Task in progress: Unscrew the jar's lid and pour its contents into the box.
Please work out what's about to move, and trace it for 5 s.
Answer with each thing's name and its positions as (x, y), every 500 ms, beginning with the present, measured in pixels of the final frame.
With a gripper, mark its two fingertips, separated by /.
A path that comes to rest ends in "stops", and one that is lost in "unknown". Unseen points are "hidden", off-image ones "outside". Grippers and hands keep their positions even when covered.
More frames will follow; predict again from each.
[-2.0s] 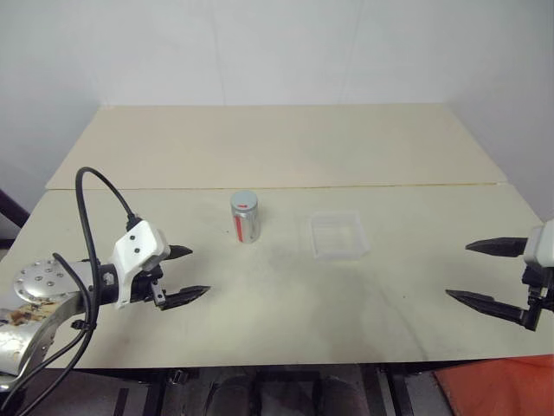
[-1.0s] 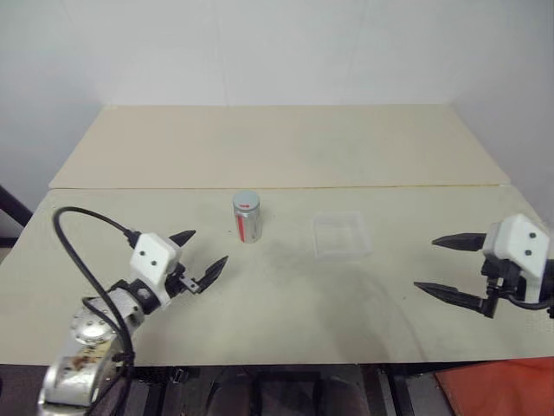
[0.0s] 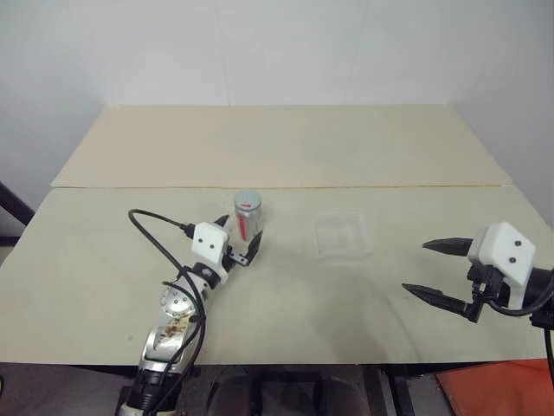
silver jar with red stripe: (249, 219) (251, 219) (252, 219) (251, 218) (271, 223) (277, 223) (279, 224) (279, 224) (287, 231) (292, 234) (295, 231)
grey lid with red mark: (248, 200) (249, 200) (250, 200) (250, 199) (273, 205) (278, 206) (280, 206) (280, 206) (287, 216) (293, 219) (297, 215)
left gripper: (229, 215)/(262, 230) (235, 203)/(267, 215) (240, 206)/(265, 213) (240, 208)/(262, 211) (261, 211)/(280, 224) (266, 212)/(286, 229) (267, 213)/(288, 230) (268, 212)/(289, 231) (274, 220)/(299, 238) (280, 223)/(305, 240) (284, 219)/(309, 236)
right gripper: (422, 246)/(401, 284) (428, 243)/(405, 280) (429, 244)/(405, 281) (425, 213)/(394, 249) (305, 198)/(273, 219) (296, 190)/(264, 209) (291, 190)/(260, 208) (286, 192)/(263, 207) (280, 198)/(275, 228) (280, 205)/(288, 234) (296, 193)/(289, 223)

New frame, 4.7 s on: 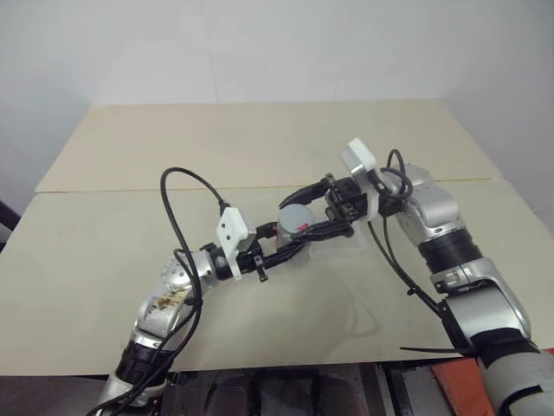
silver jar with red stripe: (294, 234) (295, 229) (296, 225) (295, 222) (296, 224) (297, 229) (296, 233) (296, 233) (299, 229) stops
grey lid with red mark: (296, 218) (298, 213) (298, 209) (298, 206) (299, 209) (300, 214) (299, 219) (299, 219) (303, 215) stops
left gripper: (283, 223)/(308, 239) (285, 217)/(309, 233) (286, 213)/(309, 229) (283, 210)/(307, 227) (285, 213)/(307, 229) (287, 218)/(308, 235) (287, 222)/(309, 239) (286, 222)/(309, 239) (290, 219)/(311, 237) stops
right gripper: (279, 207)/(289, 237) (307, 183)/(289, 213) (320, 173)/(285, 200) (312, 184)/(275, 207) (308, 191)/(276, 213) (305, 198)/(282, 219) (295, 203)/(290, 231) (289, 202)/(296, 235) (302, 194)/(295, 233) (310, 189)/(286, 227) (305, 184)/(277, 214)

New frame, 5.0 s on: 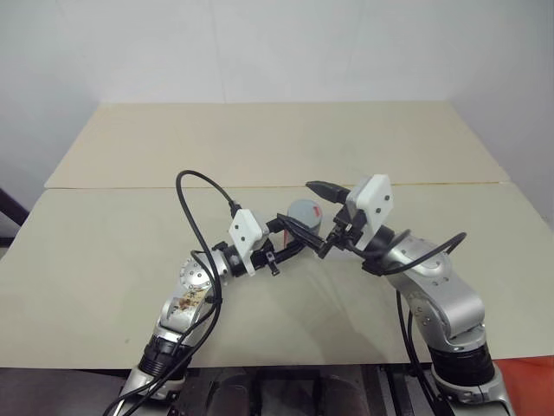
right gripper: (305, 184)/(277, 214) (324, 190)/(295, 219) (342, 197)/(313, 224) (324, 197)/(297, 230) (303, 190)/(275, 223) (309, 193)/(280, 222) (325, 201)/(296, 229) (329, 211)/(304, 242) (315, 205)/(290, 236) (304, 198)/(282, 226) (302, 201)/(282, 225)

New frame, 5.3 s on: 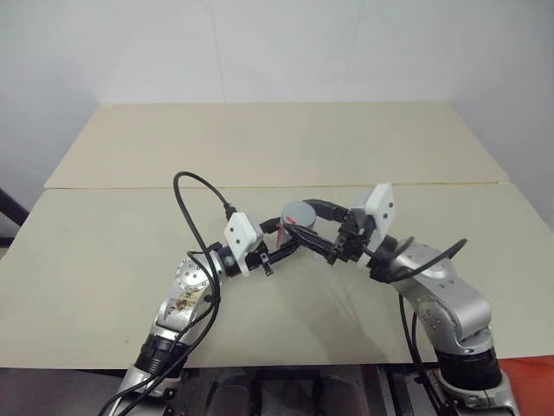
silver jar with red stripe: (294, 230) (289, 227) (288, 223) (288, 221) (310, 202) (343, 181) (352, 188) (330, 183) (317, 144) (347, 187) (326, 160)
grey lid with red mark: (299, 215) (351, 205) (424, 239) (422, 291) (425, 295) (429, 297) (429, 297) (426, 294) (430, 296) (428, 296) (426, 294)
small brown pellet: hidden hidden hidden hidden hidden hidden hidden hidden hidden (349, 230) (334, 244)
left gripper: (285, 218)/(306, 237) (281, 217)/(303, 234) (277, 211)/(300, 227) (279, 209)/(300, 225) (308, 188)/(320, 205) (351, 168)/(351, 181) (364, 188)/(367, 191) (322, 172)/(339, 189) (319, 128)/(323, 139) (357, 187)/(362, 190) (329, 147)/(337, 165)
right gripper: (302, 201)/(282, 224) (356, 191)/(333, 211) (431, 227)/(403, 241) (430, 279)/(398, 294) (425, 249)/(393, 267) (418, 247)/(387, 273) (426, 250)/(390, 274) (424, 250)/(390, 274) (421, 249)/(388, 273) (418, 257)/(384, 280) (422, 260)/(388, 284)

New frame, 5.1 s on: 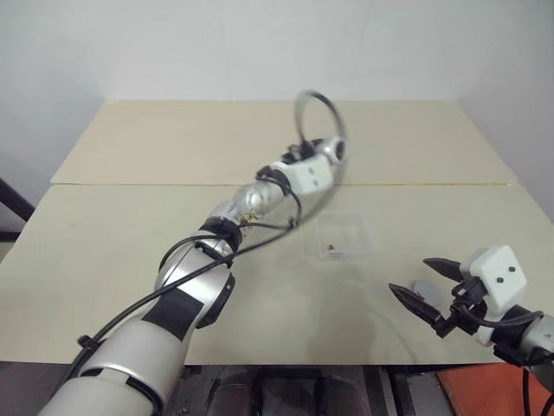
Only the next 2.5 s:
silver jar with red stripe: (322, 154) (271, 177) (266, 206) stops
left gripper: (323, 140)/(332, 160) (261, 172)/(284, 178) (255, 200)/(278, 207) (229, 216)/(258, 230) (202, 228)/(231, 248) (186, 237)/(216, 258)
right gripper: (422, 261)/(389, 284) (415, 251)/(383, 276) (412, 252)/(381, 276) (419, 257)/(392, 288) (427, 264)/(407, 301) (433, 267)/(417, 309)

